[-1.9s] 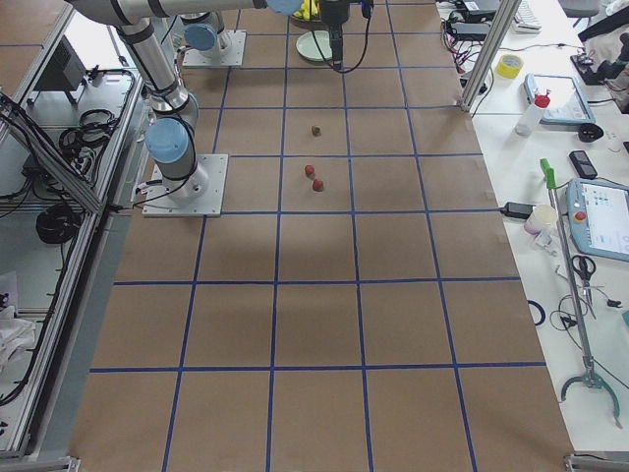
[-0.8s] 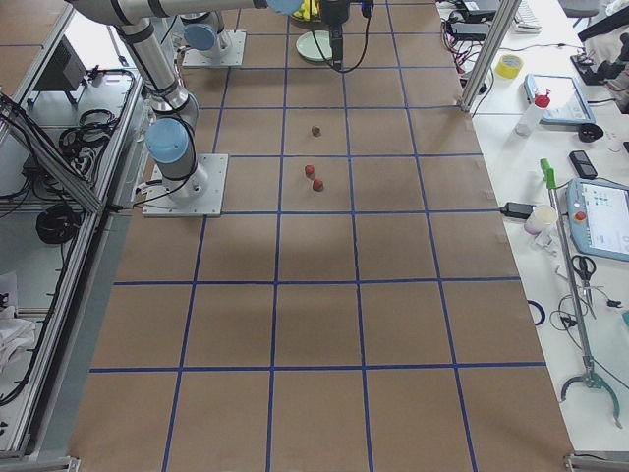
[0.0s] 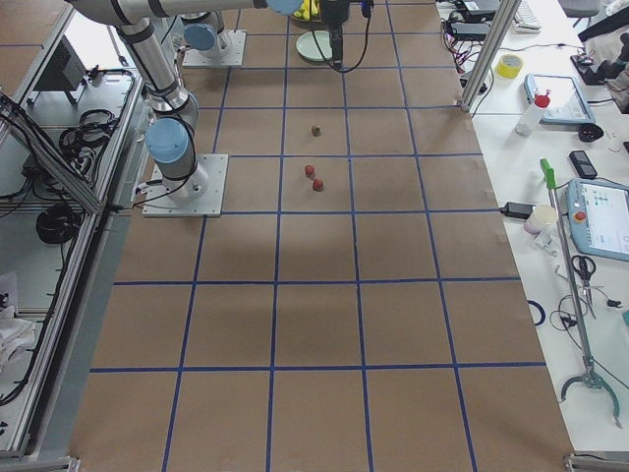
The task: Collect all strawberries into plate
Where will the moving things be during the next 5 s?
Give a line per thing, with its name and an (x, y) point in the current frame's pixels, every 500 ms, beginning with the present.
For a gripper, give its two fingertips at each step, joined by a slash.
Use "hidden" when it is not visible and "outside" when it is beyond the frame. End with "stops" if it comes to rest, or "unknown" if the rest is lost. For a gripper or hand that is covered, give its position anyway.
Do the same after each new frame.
dark greenish strawberry: (316, 131) (316, 131) (316, 131) (316, 131) (316, 131) (316, 126) (317, 117) (317, 108) (318, 101) (318, 97) (318, 94)
robot's right gripper: (336, 49)/(338, 69) (335, 53)/(337, 73) (335, 72)/(334, 91) (324, 103)/(323, 121) (317, 118)/(315, 132) (314, 123)/(313, 135) (313, 127)/(312, 134) (316, 117)/(316, 124) (318, 87)/(317, 94) (320, 87)/(318, 95) (332, 87)/(328, 104)

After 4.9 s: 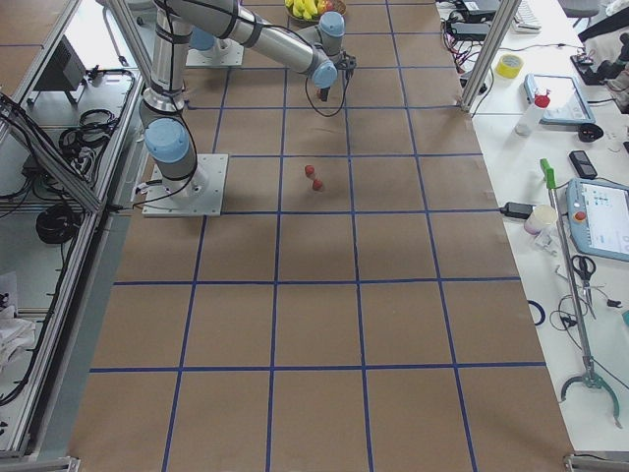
red strawberry: (310, 171) (310, 171) (310, 171) (310, 171) (310, 171) (310, 170) (315, 146) (320, 122) (325, 103) (327, 99) (329, 96)
robot's right gripper: (326, 86)/(323, 100) (335, 104)/(331, 122) (319, 137)/(316, 154) (313, 152)/(311, 170) (310, 158)/(309, 174) (308, 163)/(307, 173) (312, 162)/(311, 169) (318, 129)/(316, 136) (328, 93)/(325, 99) (333, 78)/(330, 84) (328, 83)/(325, 89)

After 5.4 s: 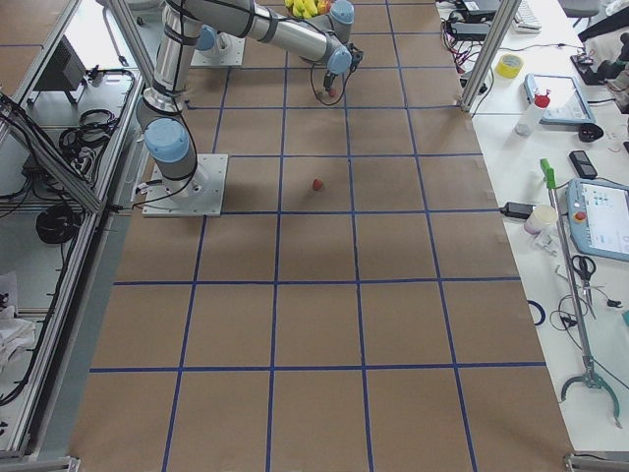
red strawberry: (317, 185) (317, 185) (317, 185) (317, 185) (317, 185) (318, 165) (320, 140) (320, 119) (320, 106) (319, 92) hidden
robot's right gripper: (334, 77)/(328, 91) (346, 85)/(340, 102) (335, 122)/(334, 142) (324, 165)/(328, 186) (314, 174)/(318, 194) (316, 182)/(317, 191) (322, 159)/(321, 166) (320, 108)/(318, 114) (320, 84)/(317, 90) (323, 80)/(319, 90) (327, 72)/(321, 89)

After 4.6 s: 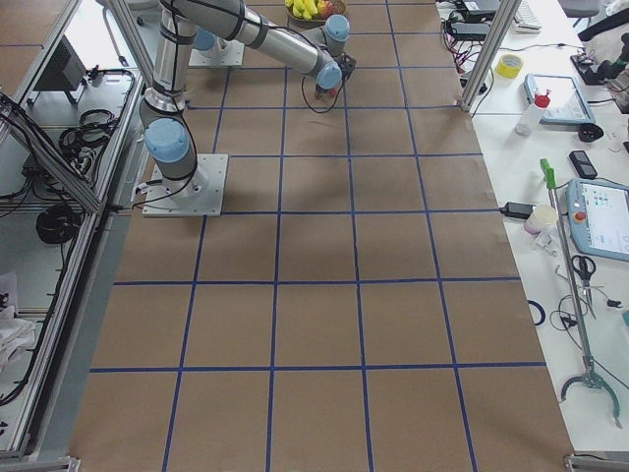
red strawberry: (319, 89) hidden hidden hidden (326, 70) stops
robot's left gripper: outside outside outside/(326, 1) outside/(324, 4) outside/(322, 6) outside/(322, 7) (318, 5)/(320, 18) (312, 22)/(318, 34) (309, 41)/(317, 53) (314, 50)/(326, 62) (318, 57)/(333, 66)
robot's right gripper: (323, 79)/(318, 90) (328, 72)/(321, 88) (336, 81)/(332, 98) (344, 91)/(342, 109) (355, 61)/(354, 81) (355, 47)/(358, 67) stops

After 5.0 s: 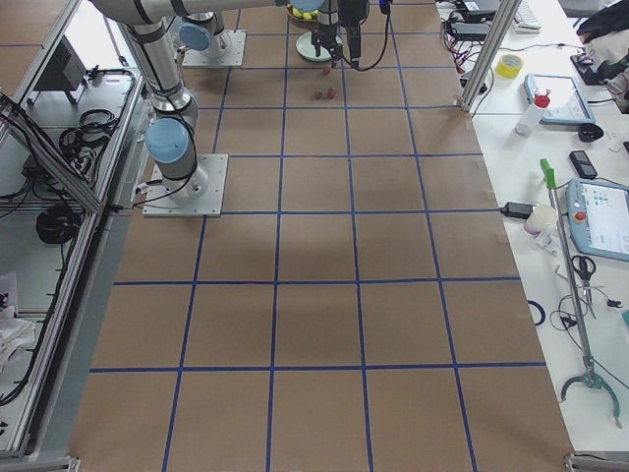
red strawberry: (326, 70) (326, 70) (326, 70) (327, 65) (328, 55) (329, 45) (319, 43) (315, 45) (312, 48) stops
robot's left gripper: (318, 57)/(333, 66) (319, 62)/(333, 71) (320, 66)/(332, 74) (324, 70)/(329, 74) (327, 64)/(332, 68) (325, 45)/(329, 49) (315, 40)/(318, 45) (308, 43)/(312, 49) (309, 36)/(317, 49) (322, 42)/(335, 54) (327, 58)/(343, 69)

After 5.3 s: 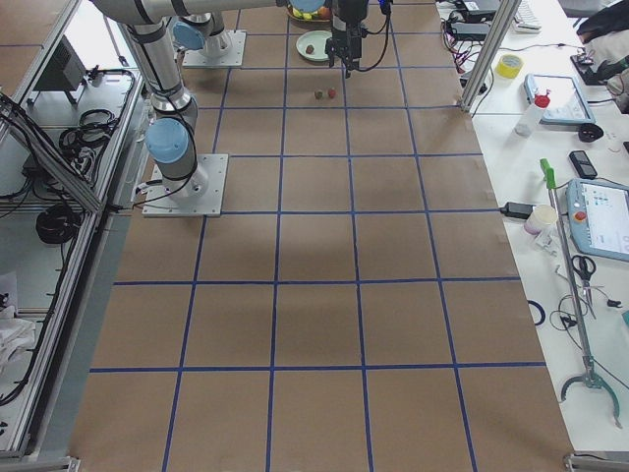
red strawberry: (331, 93) (331, 93) (333, 87) (335, 79) (336, 70) (330, 47) (320, 43) (322, 49) (328, 52) stops
robot's left gripper: (331, 67)/(347, 77) (327, 82)/(341, 92) (325, 87)/(336, 97) (329, 90)/(334, 94) (333, 68)/(337, 73) (326, 44)/(329, 49) (315, 40)/(318, 45) (313, 39)/(317, 46) (313, 30)/(320, 45) (315, 35)/(323, 50) (315, 56)/(331, 67)

